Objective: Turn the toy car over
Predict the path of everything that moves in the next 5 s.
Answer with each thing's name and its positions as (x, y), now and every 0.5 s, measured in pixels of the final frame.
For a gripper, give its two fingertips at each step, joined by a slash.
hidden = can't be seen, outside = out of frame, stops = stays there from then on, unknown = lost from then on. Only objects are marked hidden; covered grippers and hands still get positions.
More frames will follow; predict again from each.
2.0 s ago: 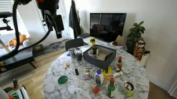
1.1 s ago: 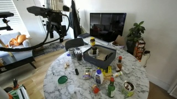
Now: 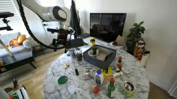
gripper: (66, 53)/(56, 52) (67, 58)/(57, 57) (72, 66)/(63, 66) (73, 68)/(64, 68) (75, 67)/(66, 68) (77, 69)/(69, 70) (79, 69)/(71, 71) (80, 69)/(73, 72) (79, 70)/(77, 71) (81, 69)/(78, 70) (79, 66)/(77, 66)

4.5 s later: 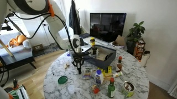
small dark toy car: (80, 71) (77, 69) (75, 66) (75, 67) (74, 67) (74, 67) (74, 68) (75, 68) hidden hidden (77, 73)
gripper: (81, 69)/(78, 70) (79, 65)/(76, 66) (76, 64)/(73, 64) (75, 64)/(73, 65) (74, 64)/(72, 65) (75, 64)/(73, 65) (76, 65)/(73, 65) (76, 66)/(74, 67) (80, 72)/(76, 74) (80, 67)/(72, 69) (77, 63)/(68, 63)

